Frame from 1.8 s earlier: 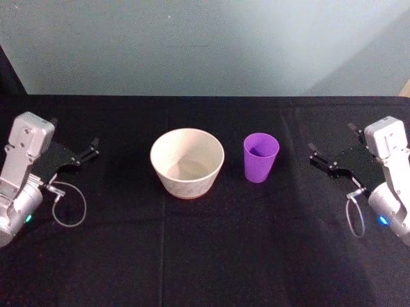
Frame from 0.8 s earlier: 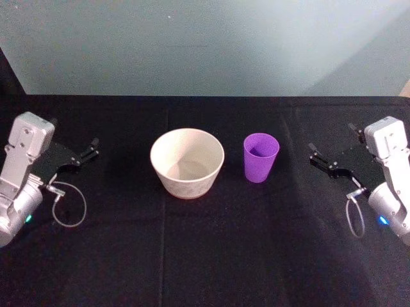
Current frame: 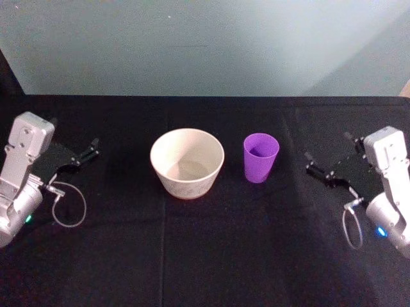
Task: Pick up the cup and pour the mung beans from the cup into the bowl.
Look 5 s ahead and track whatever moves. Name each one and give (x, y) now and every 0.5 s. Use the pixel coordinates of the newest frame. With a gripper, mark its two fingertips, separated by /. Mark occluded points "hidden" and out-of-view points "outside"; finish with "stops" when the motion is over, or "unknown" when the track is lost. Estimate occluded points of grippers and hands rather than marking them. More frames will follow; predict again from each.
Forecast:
purple plastic cup: (259, 157) (259, 157) (259, 157) (259, 157) (259, 157) (259, 157) (259, 157) (260, 157) (262, 146) (265, 134) (266, 132)
robot's right gripper: (308, 158)/(344, 138) (285, 174)/(320, 154) (257, 173)/(290, 155) (248, 168)/(279, 150) (244, 167)/(274, 149) (242, 166)/(272, 148) (240, 164)/(270, 147) (243, 160)/(267, 146) (245, 151)/(268, 137) (249, 135)/(273, 121) (249, 135)/(273, 121)

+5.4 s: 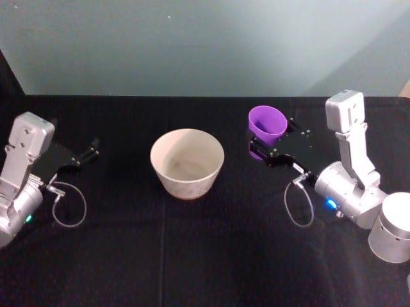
purple plastic cup: (266, 132) (266, 132) (266, 132) (266, 132) (266, 132) (266, 132) (266, 132) (266, 131) (258, 127) (245, 122) (232, 122)
robot's right gripper: (248, 135)/(272, 121) (248, 135)/(272, 121) (248, 135)/(272, 121) (248, 135)/(272, 121) (248, 135)/(272, 121) (248, 135)/(272, 121) (248, 135)/(272, 121) (248, 135)/(272, 121) (244, 133)/(267, 113) (234, 133)/(254, 108) (224, 135)/(237, 107)

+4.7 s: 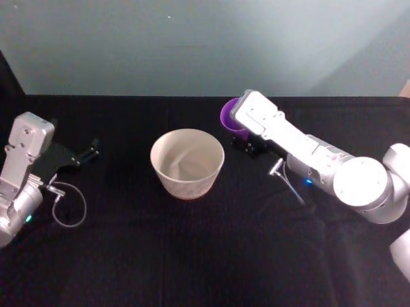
purple plastic cup: (240, 121) (226, 122) (220, 125) (215, 127) (213, 128) (211, 129) (209, 131) stops
mung beans: hidden hidden hidden hidden hidden hidden (204, 140) (201, 141) (200, 142) (198, 144) (197, 148)
robot's right gripper: (232, 132)/(249, 106) (219, 138)/(229, 108) (210, 140)/(214, 110) (209, 140)/(208, 111) (207, 139)/(204, 111) (206, 142)/(201, 115) (205, 143)/(199, 117) stops

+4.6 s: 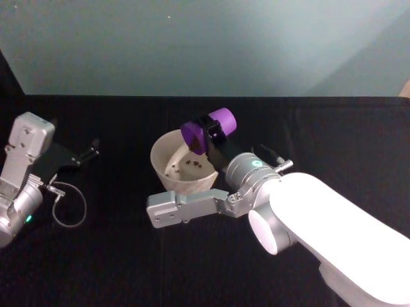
mung beans: (198, 145) (196, 148) (194, 152) (192, 157) (190, 161) (189, 164) (188, 167) (187, 169) stops
robot's right gripper: (204, 143)/(196, 118) (204, 143)/(195, 118) (204, 144)/(195, 119) (204, 144)/(195, 119) (204, 143)/(195, 118) (204, 143)/(195, 118) (204, 142)/(194, 118) (203, 143)/(193, 118) (203, 142)/(191, 118) (204, 141)/(190, 120) (205, 139)/(188, 120)

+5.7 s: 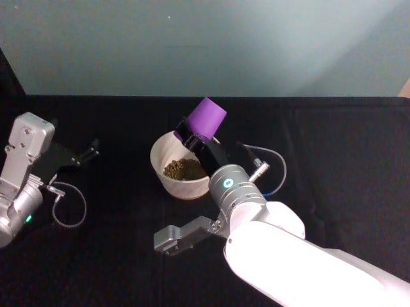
purple plastic cup: (201, 125) (201, 123) (213, 120) (233, 118) (253, 115) (262, 118) (261, 124) (257, 122) (255, 128) (253, 134) (252, 139)
robot's right gripper: (205, 135)/(182, 121) (204, 134)/(179, 122) (215, 124)/(204, 100) (244, 115)/(253, 86) (252, 117)/(272, 92) (252, 120)/(277, 101) (245, 125)/(269, 112) (239, 123)/(263, 112) (238, 134)/(260, 123) (234, 137)/(260, 123) (239, 126)/(270, 111)

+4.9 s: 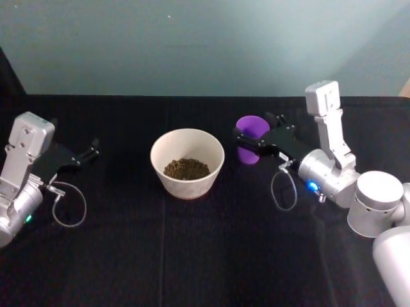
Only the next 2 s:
robot's right gripper: (235, 133)/(265, 118) (267, 103)/(302, 89) (288, 120)/(323, 107) (285, 129)/(320, 117) (286, 129)/(320, 117)

